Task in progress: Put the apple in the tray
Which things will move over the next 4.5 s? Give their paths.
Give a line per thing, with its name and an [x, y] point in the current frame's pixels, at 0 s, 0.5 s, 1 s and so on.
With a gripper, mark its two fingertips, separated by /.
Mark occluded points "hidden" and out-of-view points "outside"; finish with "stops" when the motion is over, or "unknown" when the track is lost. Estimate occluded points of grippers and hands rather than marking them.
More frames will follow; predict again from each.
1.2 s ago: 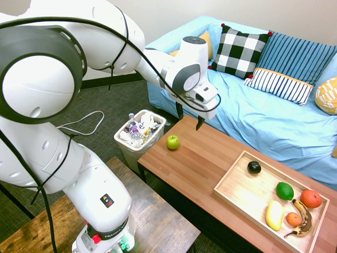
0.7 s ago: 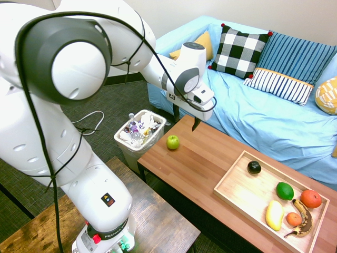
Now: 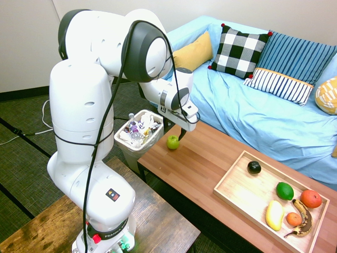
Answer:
green apple: [173, 142] [173, 142] [173, 142] [187, 137] [203, 131] [236, 149] [256, 170] [257, 178] [256, 184] [255, 188]
gripper: [180, 139]/[167, 131] [177, 144]/[165, 136] [178, 146]/[167, 139] [177, 144]/[167, 138] [199, 133]/[190, 126] [241, 155]/[232, 144] [260, 178]/[252, 166] [259, 193]/[252, 180] [257, 194]/[250, 182] [264, 194]/[255, 178]

